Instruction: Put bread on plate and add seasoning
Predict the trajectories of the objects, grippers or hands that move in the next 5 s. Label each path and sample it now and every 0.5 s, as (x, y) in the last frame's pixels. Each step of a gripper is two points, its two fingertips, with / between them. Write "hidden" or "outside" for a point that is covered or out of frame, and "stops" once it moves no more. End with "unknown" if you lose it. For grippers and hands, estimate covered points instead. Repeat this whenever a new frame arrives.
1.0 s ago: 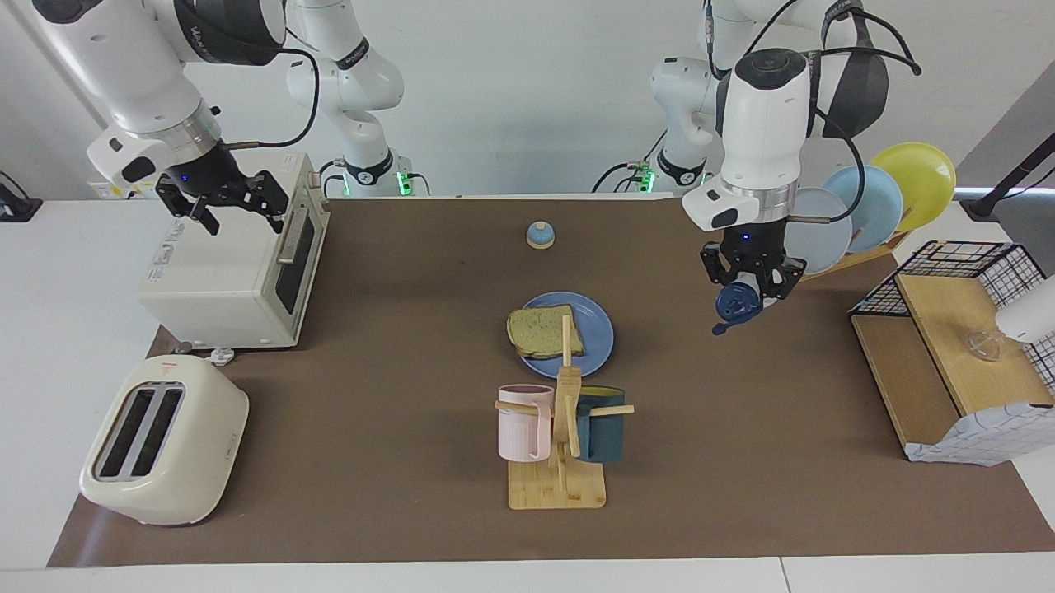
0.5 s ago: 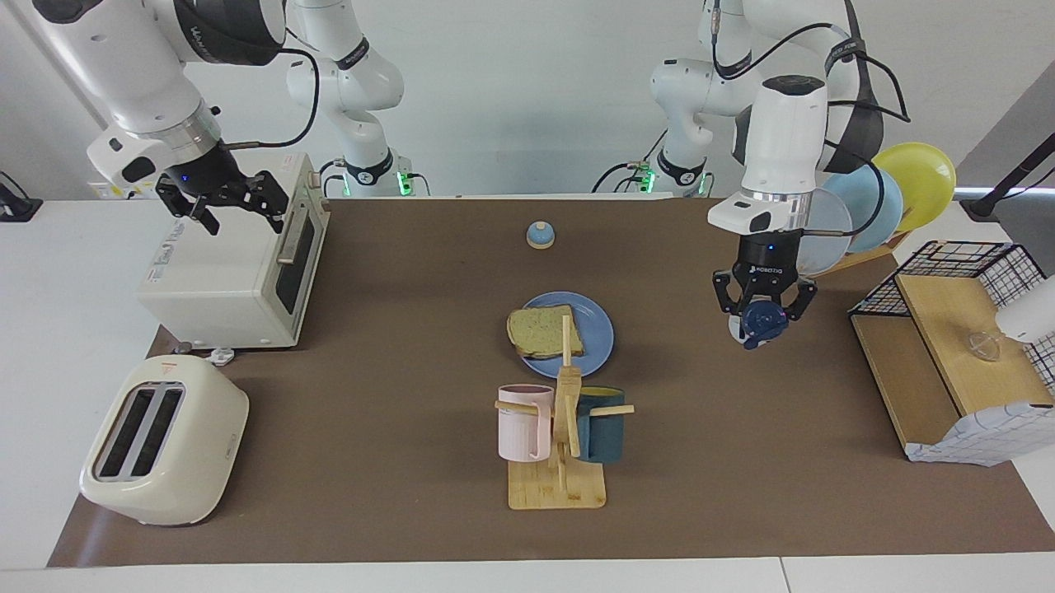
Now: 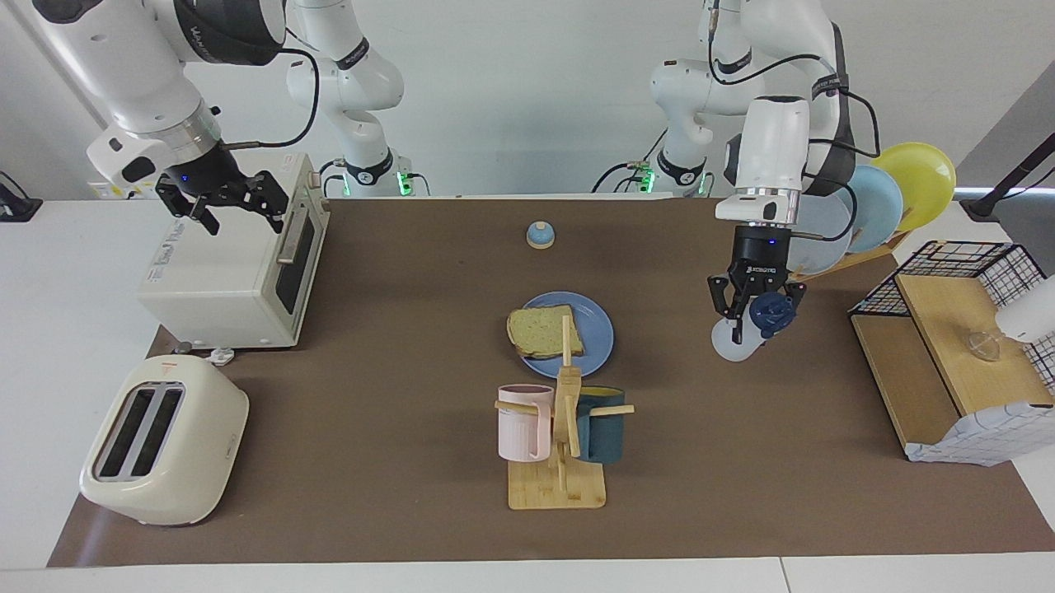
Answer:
seasoning bottle with blue cap: (750, 328) (732, 343) (718, 356) (706, 369) (691, 382) (697, 389) stops
robot's left gripper: (741, 343)/(762, 345) (722, 358)/(742, 360) (714, 368)/(732, 371) (699, 382)/(716, 385) (680, 396)/(698, 399) (688, 402)/(706, 406) (690, 403)/(709, 407) (685, 398)/(718, 405) (681, 391)/(729, 401) (681, 384)/(729, 394) (686, 359)/(735, 369)

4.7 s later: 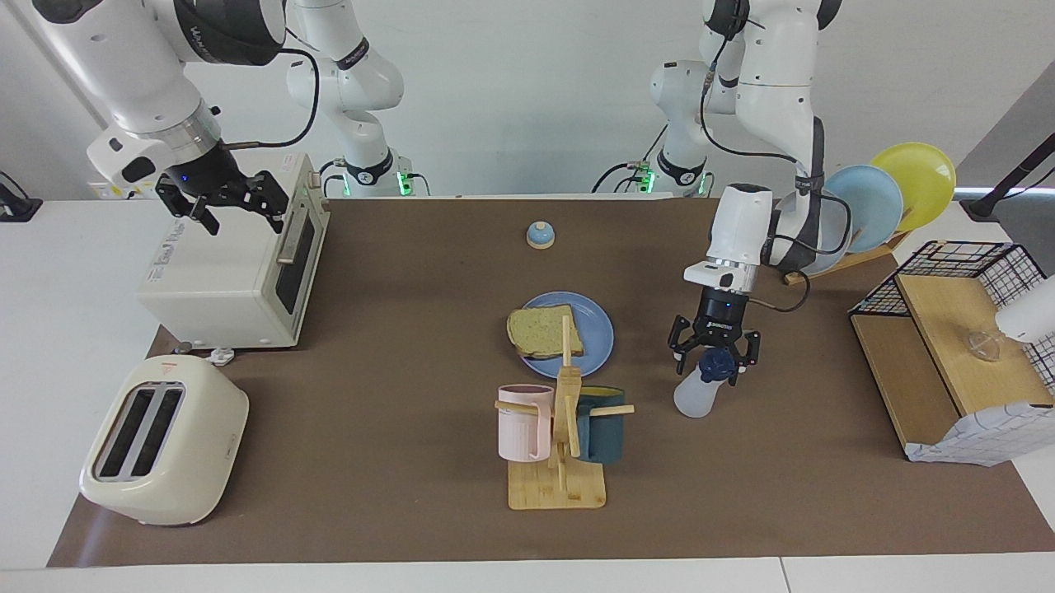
robot's left gripper: (683, 375)/(732, 385) (685, 345)/(734, 355) (650, 324)/(698, 336) (631, 316)/(682, 325) (624, 313)/(677, 320) (630, 306)/(686, 309) (662, 294)/(721, 299) (754, 290)/(816, 295) (790, 249)/(849, 256) (789, 226)/(845, 232) (792, 224)/(847, 225)

